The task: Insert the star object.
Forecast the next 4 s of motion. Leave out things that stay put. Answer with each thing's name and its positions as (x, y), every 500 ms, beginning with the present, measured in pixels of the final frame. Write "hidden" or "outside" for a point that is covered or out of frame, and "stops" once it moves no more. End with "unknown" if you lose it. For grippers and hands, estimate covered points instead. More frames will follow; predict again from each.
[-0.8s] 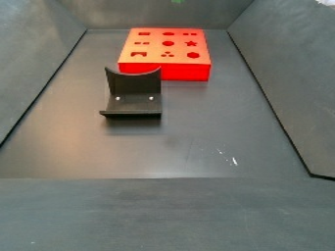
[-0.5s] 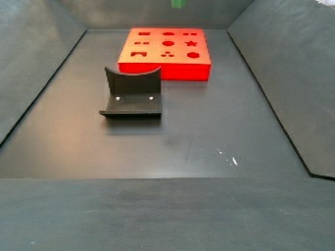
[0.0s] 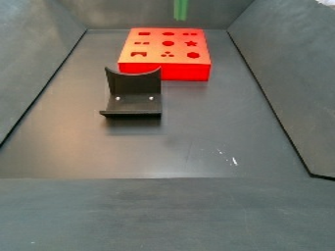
green star-shaped peg: (181, 9) (184, 12) (187, 15) (188, 18) (191, 19) (193, 21) (194, 21) stops

